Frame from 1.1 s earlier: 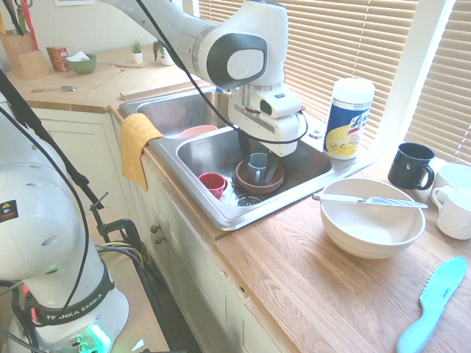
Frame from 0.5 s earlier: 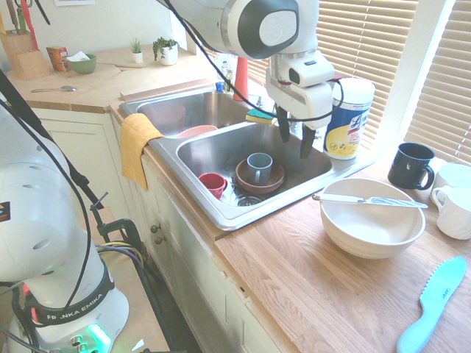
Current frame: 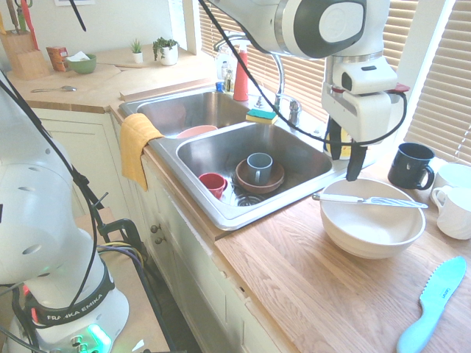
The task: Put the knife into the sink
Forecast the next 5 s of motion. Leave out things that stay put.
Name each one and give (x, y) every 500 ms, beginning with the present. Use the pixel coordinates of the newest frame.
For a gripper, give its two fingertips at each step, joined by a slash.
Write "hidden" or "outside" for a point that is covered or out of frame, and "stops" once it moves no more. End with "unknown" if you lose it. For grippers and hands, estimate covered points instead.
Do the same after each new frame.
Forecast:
white-handled table knife: (369, 201) (369, 201) (369, 201) (369, 201) (366, 198) (335, 171) (295, 135) (276, 161) (261, 196) (260, 198) hidden
gripper: (352, 176)/(337, 157) (349, 206)/(335, 182) (352, 210)/(338, 186) (349, 211)/(338, 194) (346, 208)/(340, 198) (346, 183)/(344, 181) (289, 133)/(287, 132) (255, 166)/(253, 165) (250, 198)/(248, 197) (250, 201)/(249, 199) (254, 199)/(250, 193)

